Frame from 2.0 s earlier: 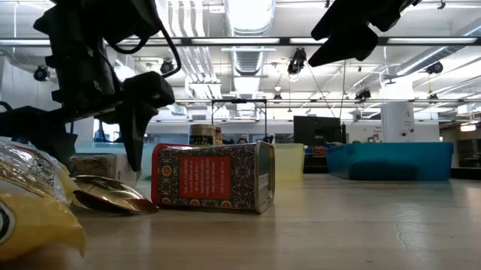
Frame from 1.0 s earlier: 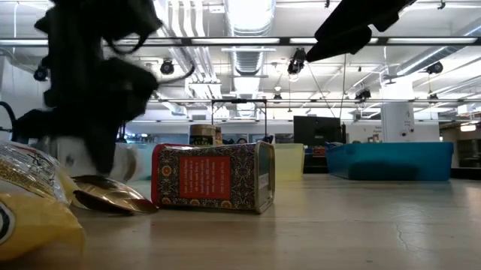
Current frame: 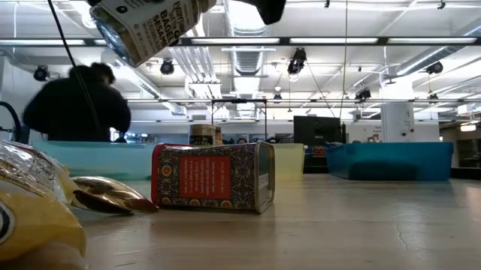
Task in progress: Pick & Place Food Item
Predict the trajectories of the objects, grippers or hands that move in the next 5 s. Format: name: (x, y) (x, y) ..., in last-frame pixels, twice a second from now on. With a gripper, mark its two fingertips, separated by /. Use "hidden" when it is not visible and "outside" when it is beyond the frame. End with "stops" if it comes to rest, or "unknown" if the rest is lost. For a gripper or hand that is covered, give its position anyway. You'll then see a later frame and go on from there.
bagel seasoning jar: (152, 22) (136, 10) (129, 3) (130, 1) (132, 0) (136, 1) (143, 5) (172, 29) (222, 78) (244, 107) (263, 136)
robot's left gripper: (175, 35)/outside (159, 13)/outside outside outside outside outside (182, 1)/outside outside (102, 10)/outside (77, 47)/outside (85, 33)/outside
robot's right gripper: outside outside/(192, 5) outside outside outside outside outside outside/(193, 19) (222, 52)/(234, 63) (256, 94)/(268, 99) (254, 122)/(267, 125)

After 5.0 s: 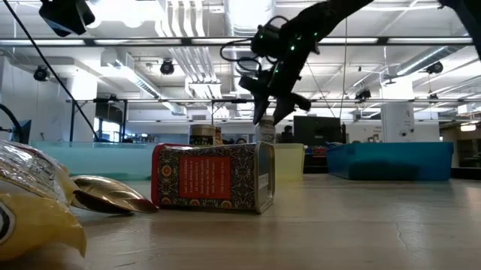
bagel seasoning jar: (265, 135) (243, 146) (234, 149) (234, 150) (236, 150) (239, 151) stops
robot's left gripper: (84, 33)/outside (88, 34)/outside (80, 48)/outside (75, 50)/outside (74, 50)/outside (74, 50)/outside (74, 50)/outside (90, 33)/outside (96, 25)/outside (91, 32)/outside (27, 119)/outside
robot's right gripper: (255, 121)/(268, 124) (233, 134)/(246, 135) (225, 133)/(238, 134) (225, 136)/(238, 137) (228, 140)/(241, 141) (233, 142)/(250, 142) (232, 132)/(249, 132) (253, 105)/(268, 103) (264, 52)/(277, 55) (256, 50)/(270, 62) (236, 56)/(253, 74)

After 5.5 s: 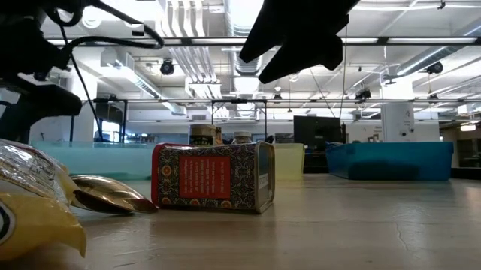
ramen packet: hidden hidden hidden hidden hidden (8, 94) (33, 73) (55, 64) (92, 61) (126, 54) (137, 52)
robot's left gripper: outside outside outside outside outside outside (34, 14)/(34, 14) (65, 11)/(65, 11) (90, 6)/(90, 6) (118, 8)/(118, 8) (126, 8)/(126, 8)
robot's right gripper: (244, 63)/(261, 82) (243, 57)/(260, 78) (244, 58)/(261, 79) (216, 30)/(237, 65) (213, 19)/(233, 57) outside/(217, 16) outside/(225, 20) outside/(223, 30) outside/(220, 32) outside/(211, 12) outside/(171, 10)

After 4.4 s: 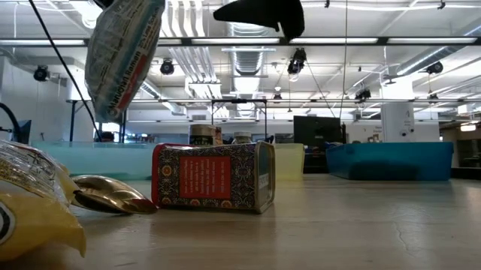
ramen packet: (124, 55) (135, 53) (135, 51) (133, 49) (131, 49) (128, 49) (168, 55) (207, 60) (247, 65) (296, 83) (345, 100)
robot's left gripper: (114, 8)/(114, 8) (125, 9)/(125, 9) (126, 6)/(126, 6) (126, 3)/(126, 3) (125, 2)/(125, 2) outside (136, 0)/outside (136, 4)/outside outside outside outside
robot's right gripper: outside/(213, 18) outside/(180, 12) outside/(168, 24) (136, 13)/(159, 30) (145, 18)/(150, 22) (143, 17)/(143, 17) (138, 16)/(138, 16) (157, 28)/(157, 28) (249, 42)/(249, 42) (328, 48)/(328, 48) (352, 82)/(352, 82)

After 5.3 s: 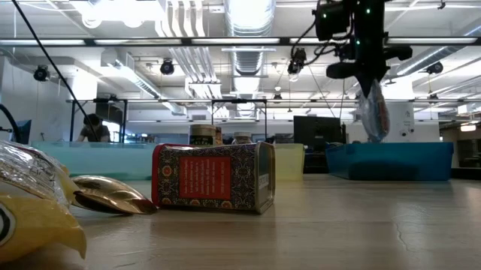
ramen packet: (374, 110) (370, 127) (362, 146) (356, 147) stops
robot's left gripper: outside outside outside outside outside outside outside outside (138, 4)/outside (135, 16)/outside (135, 17)/outside
robot's right gripper: (368, 96)/(368, 96) (373, 112)/(373, 112) (356, 140)/(356, 140) (340, 144)/(340, 144) (336, 145)/(346, 141) (339, 145)/(354, 138) (331, 116)/(346, 113) (309, 83)/(318, 91) (270, 98)/(283, 111) (230, 123)/(247, 129) (208, 101)/(234, 114)

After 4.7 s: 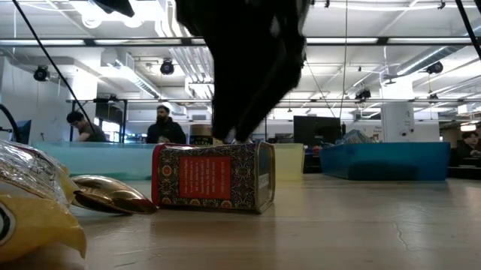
patterned spice tin with red lid: (213, 177) (213, 177) (212, 175) (206, 177) (202, 178) stops
robot's right gripper: (224, 135)/(244, 138) (221, 125)/(244, 130) (229, 163)/(252, 159) (233, 167)/(255, 163) (214, 134)/(237, 139) (227, 138)/(245, 146) (203, 127)/(228, 141) (183, 121)/(217, 133) (182, 120)/(219, 134) (184, 128)/(229, 141) (192, 136)/(232, 145)

